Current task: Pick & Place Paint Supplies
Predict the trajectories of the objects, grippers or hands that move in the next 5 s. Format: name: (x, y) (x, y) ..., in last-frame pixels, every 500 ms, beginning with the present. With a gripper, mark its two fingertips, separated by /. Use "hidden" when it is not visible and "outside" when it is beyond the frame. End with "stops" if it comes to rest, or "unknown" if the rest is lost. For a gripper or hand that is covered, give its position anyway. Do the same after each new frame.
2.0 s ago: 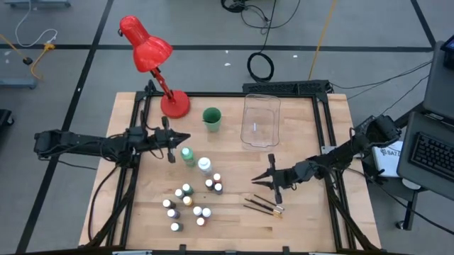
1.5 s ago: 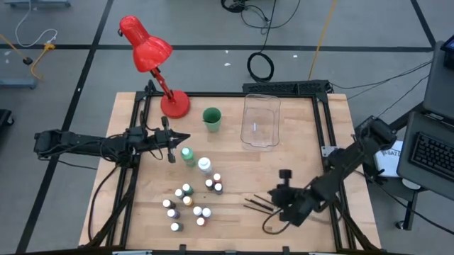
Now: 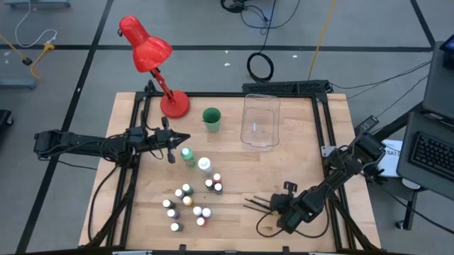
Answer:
thin black paintbrush with silver ferrule: (269, 202) (272, 180) (250, 181) (246, 178) (244, 176) (244, 176) (244, 176) (243, 178) (247, 174) (230, 167) (224, 166)
robot's left gripper: (190, 135)/(191, 136) (190, 135)/(191, 136) (190, 138)/(191, 140) (191, 151)/(191, 152) (191, 150)/(191, 151) (192, 148)/(192, 150) (192, 148)/(192, 150) (192, 148)/(192, 150) (192, 149)/(192, 150) (191, 144)/(191, 145) (195, 147)/(195, 148)
robot's right gripper: (284, 199)/(284, 198) (278, 186)/(279, 186) (259, 182)/(259, 182) (246, 177)/(246, 177) (265, 203)/(265, 203) (256, 189)/(257, 184) (253, 189)/(255, 182) (264, 184)/(265, 183) (258, 176)/(258, 176) (250, 169)/(250, 169) (250, 172)/(250, 172)

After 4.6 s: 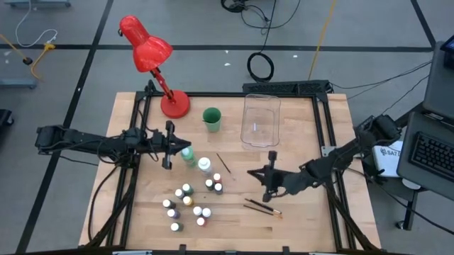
black paintbrush with orange bristles: (262, 211) (262, 211) (262, 211) (262, 211) (262, 211) (261, 210) (259, 206) (249, 182) (240, 162) stops
robot's left gripper: (191, 144)/(191, 145) (196, 147)/(195, 149) (196, 147)/(195, 149) (195, 147)/(195, 148) (195, 147)/(195, 148) (195, 147)/(195, 148) (195, 147)/(195, 149) (196, 149)/(196, 151) (218, 142)/(218, 144) (232, 153)/(231, 156) (230, 159)/(223, 175)
robot's right gripper: (247, 171)/(247, 171) (252, 181)/(252, 181) (279, 221)/(280, 218) (281, 221)/(283, 215) (277, 214)/(278, 210) (283, 214)/(283, 214) (280, 205)/(280, 205) (248, 179)/(248, 179) (240, 162)/(240, 162) stops

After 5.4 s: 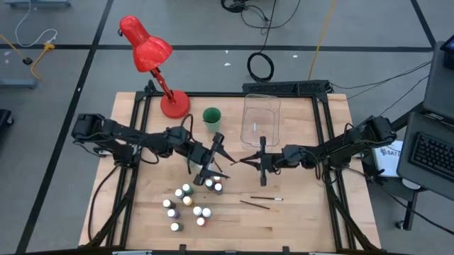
black paintbrush with orange bristles: (238, 161) (237, 162) (227, 147) (217, 131) (214, 124) (210, 118) (208, 119) stops
robot's left gripper: (236, 163)/(229, 177) (237, 162)/(235, 169) (232, 153)/(232, 153) (215, 117)/(215, 117) (213, 109)/(213, 109) (216, 110)/(216, 110) (217, 107)/(218, 111) (196, 129)/(195, 138) (185, 135)/(185, 135) stops
robot's right gripper: (240, 159)/(240, 159) (239, 159)/(239, 159) (241, 162)/(241, 162) (246, 174)/(245, 173) (246, 174)/(246, 173) (246, 174)/(246, 173) (246, 174)/(246, 173) (246, 174)/(246, 173) (245, 174)/(245, 173) (244, 173)/(244, 172) (244, 178)/(243, 177)

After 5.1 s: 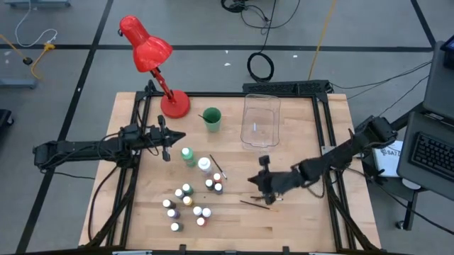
black paintbrush with white ferrule: (267, 198) (267, 198) (267, 198) (267, 198) (265, 197) (255, 196) (234, 185) (214, 170) (201, 163) (198, 156) (198, 158)
robot's left gripper: (186, 134)/(186, 135) (185, 133)/(185, 133) (185, 134)/(186, 134) (185, 134)/(186, 134) (185, 133)/(186, 135) (185, 134)/(186, 134) (184, 142)/(184, 144) (183, 150)/(183, 151) (183, 155)/(181, 162) (195, 153)/(192, 168) (193, 163)/(191, 169)
robot's right gripper: (249, 181)/(249, 181) (274, 203)/(274, 202) (280, 204)/(279, 197) (281, 201)/(280, 198) (280, 197)/(280, 197) (269, 195)/(269, 195) (243, 179)/(243, 179) (219, 169)/(219, 169) (211, 158)/(211, 158) (210, 154)/(210, 154) (210, 154)/(210, 154)

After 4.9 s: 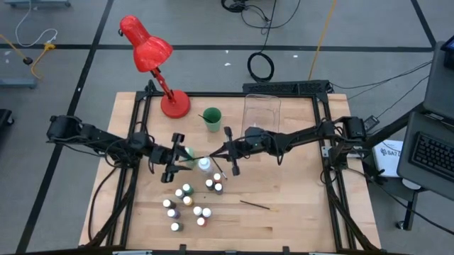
black paintbrush with white ferrule: (197, 158) (200, 159) (196, 138) (208, 118) hidden hidden hidden (209, 120) stops
robot's left gripper: (193, 162)/(191, 170) (195, 162)/(195, 162) (202, 137)/(202, 137) (217, 111)/(217, 111) (219, 109)/(219, 109) (218, 107)/(218, 107) (220, 111)/(222, 114) (198, 119)/(200, 125) (189, 136)/(189, 137) (188, 128)/(188, 128) (187, 125)/(187, 126)
robot's right gripper: (210, 154)/(210, 154) (211, 158)/(211, 158) (236, 175)/(235, 172) (254, 179)/(254, 177) (266, 170)/(266, 169) (265, 171)/(265, 170) (265, 171)/(265, 170) (265, 172)/(265, 170) (264, 170)/(264, 169) (263, 168)/(263, 167) (262, 184)/(262, 183)

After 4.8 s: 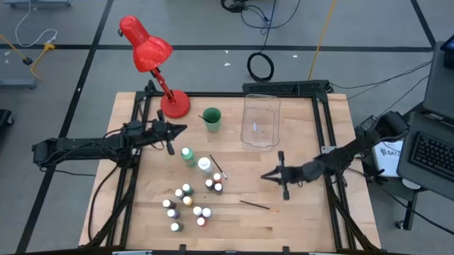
black paintbrush with gold ferrule: (260, 206) (260, 206) (260, 206) (259, 207) (259, 202) (249, 172) (234, 157) (227, 152) stops
robot's left gripper: (187, 126)/(187, 126) (187, 126)/(187, 127) (187, 126)/(188, 127) (187, 127)/(188, 128) (188, 127)/(188, 128) (187, 126)/(188, 127) (190, 133)/(190, 134) (194, 146)/(194, 147) (208, 142)/(206, 152) (219, 146)/(216, 159) (218, 148)/(218, 149)
robot's right gripper: (260, 178)/(260, 178) (270, 209)/(270, 209) (273, 217)/(274, 212) (276, 213)/(277, 208) (279, 205)/(279, 205) (262, 176)/(262, 176) (236, 150)/(236, 150) (228, 153)/(228, 153) stops

